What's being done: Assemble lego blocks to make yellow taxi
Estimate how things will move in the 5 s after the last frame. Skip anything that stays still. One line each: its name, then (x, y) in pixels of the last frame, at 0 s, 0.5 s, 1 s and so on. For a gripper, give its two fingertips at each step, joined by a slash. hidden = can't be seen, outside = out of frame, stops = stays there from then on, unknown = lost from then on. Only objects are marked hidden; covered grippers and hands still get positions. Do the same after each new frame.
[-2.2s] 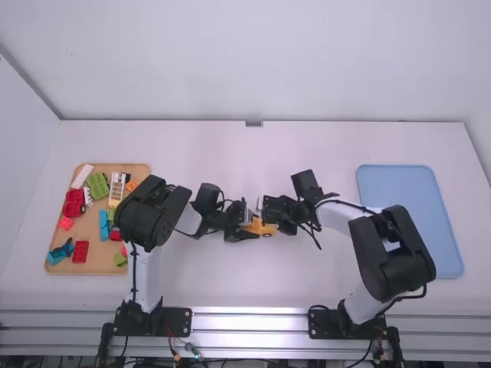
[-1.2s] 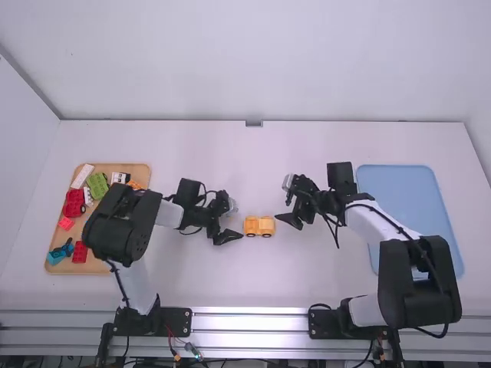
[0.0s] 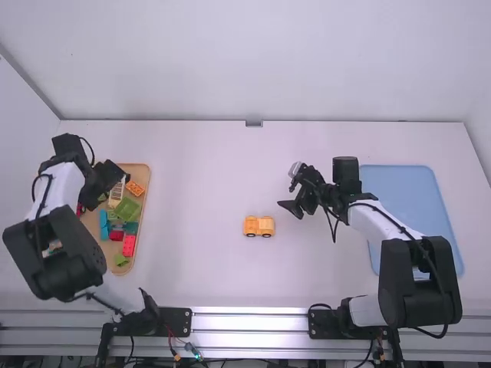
robot's left gripper: (100, 202)/(121, 178) (103, 201)/(123, 178) (105, 201)/(117, 188) (111, 206)/(118, 196) (113, 209)/(120, 198) (117, 210)/(124, 199) (118, 211)/(125, 199) (121, 210)/(125, 203) (115, 214)/(122, 201) (118, 209)/(122, 202) (117, 207)/(120, 203)

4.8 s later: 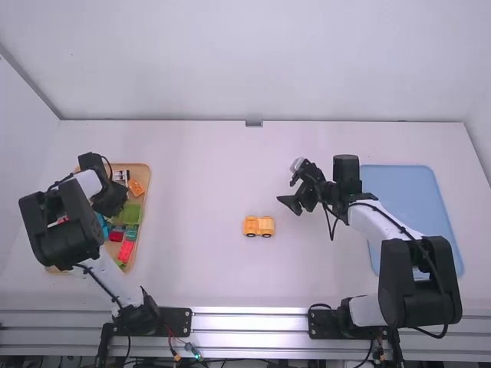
robot's left gripper: (119, 208)/(121, 206) (107, 190)/(110, 186) (187, 157)/(192, 159) (237, 176)/(240, 181) (247, 181)/(249, 186) (250, 182)/(252, 187) (244, 171)/(258, 200) (237, 169)/(248, 201) (246, 178)/(247, 205) (250, 181)/(250, 203) (250, 183)/(250, 201)
robot's right gripper: (278, 197)/(293, 173) (275, 178)/(293, 158) (266, 171)/(281, 158) (257, 185)/(268, 176) (249, 188)/(258, 179) (249, 186)/(254, 181) (249, 186)/(253, 182) (261, 191)/(264, 186) (254, 195)/(255, 187) stops

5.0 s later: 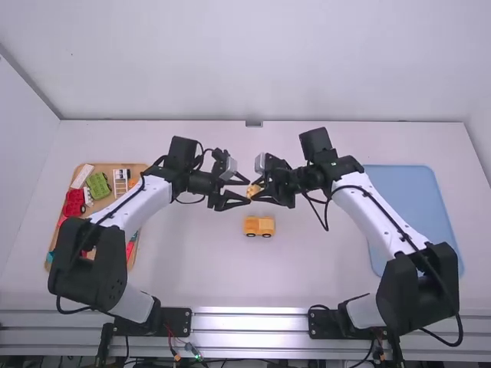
small yellow brick: (254, 191) (255, 190) (252, 192) (239, 206) (231, 217) (232, 223) (230, 224) stops
robot's left gripper: (250, 183)/(250, 201) (253, 190)/(253, 197) (252, 190)/(253, 196) (243, 200)/(244, 206) (223, 215)/(223, 221) (231, 225)/(230, 231) (225, 220)/(225, 227) (222, 211)/(224, 239) (220, 198)/(222, 226) (225, 208)/(226, 235) (227, 210)/(227, 231)
robot's right gripper: (252, 197)/(253, 188) (254, 196)/(254, 187) (252, 197)/(253, 182) (257, 197)/(261, 171) (267, 194)/(276, 166) (268, 194)/(276, 166) (268, 194)/(276, 167) (268, 194)/(276, 167) (269, 196)/(276, 168) stops

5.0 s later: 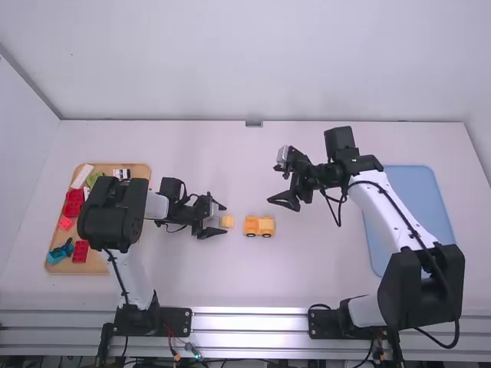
small yellow brick: (227, 222) (227, 222) (227, 222) (227, 222) (236, 221) (254, 222) stops
robot's left gripper: (227, 210)/(227, 231) (229, 213)/(230, 230) (230, 218)/(230, 228) (229, 220)/(229, 227) (240, 218)/(239, 226) (254, 218)/(254, 226) (253, 217)/(253, 225) (254, 220)/(254, 228) (255, 219)/(254, 231) (255, 219)/(255, 226) (257, 215)/(257, 230)
robot's right gripper: (269, 200)/(274, 170) (267, 232)/(268, 200) (267, 237)/(273, 206) (265, 243)/(270, 214) (259, 241)/(262, 212) (257, 233)/(258, 214) stops

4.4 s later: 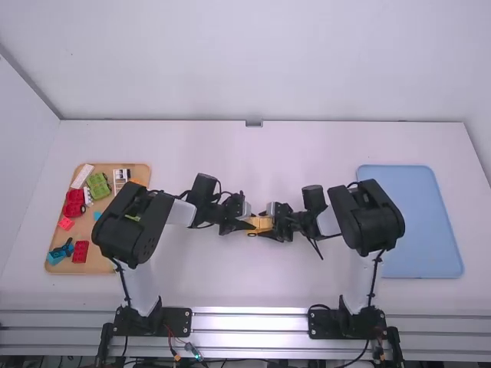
robot's left gripper: (255, 219)/(255, 226) (257, 219)/(257, 226) (255, 207)/(255, 236) (256, 225)/(256, 225) (258, 226)/(258, 226) (222, 169)/(231, 196) (192, 175)/(212, 186) (132, 178)/(162, 168) (125, 185)/(141, 178) (131, 192)/(144, 186) (134, 192)/(142, 188)
robot's right gripper: (258, 233)/(259, 216) (259, 232)/(260, 216) (258, 233)/(259, 216) (258, 232)/(259, 216) (258, 232)/(259, 216) (258, 234)/(260, 213) (266, 242)/(272, 214) (277, 228)/(287, 197) stops

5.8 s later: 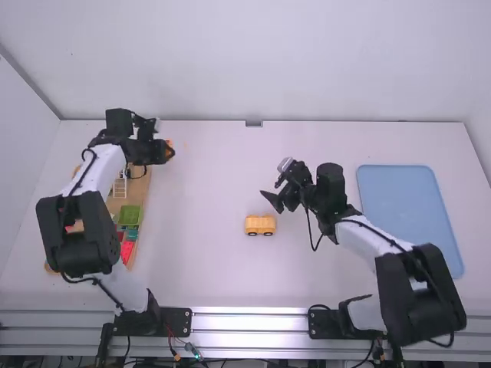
orange-yellow studded brick: (168, 149) (236, 175) (244, 176) (244, 178) (254, 179) (278, 183) (287, 201) (297, 219) (299, 227) (296, 227) (295, 225)
robot's left gripper: (168, 153)/(175, 153) (237, 177)/(238, 183) (247, 180)/(248, 186) (247, 181)/(248, 187) (246, 173)/(249, 195) (231, 175)/(245, 194) (222, 171)/(237, 191) (222, 171)/(237, 192) (222, 171)/(236, 192) (222, 174)/(236, 196) (246, 194)/(245, 223)
robot's right gripper: (261, 191)/(280, 167) (254, 179)/(256, 156) (243, 190)/(239, 171) (243, 185)/(241, 173) (242, 181)/(241, 175) (272, 179)/(277, 177) (289, 214)/(293, 208) (291, 223)/(293, 215) (292, 225)/(293, 218) (286, 234)/(291, 206) (292, 231)/(300, 202)

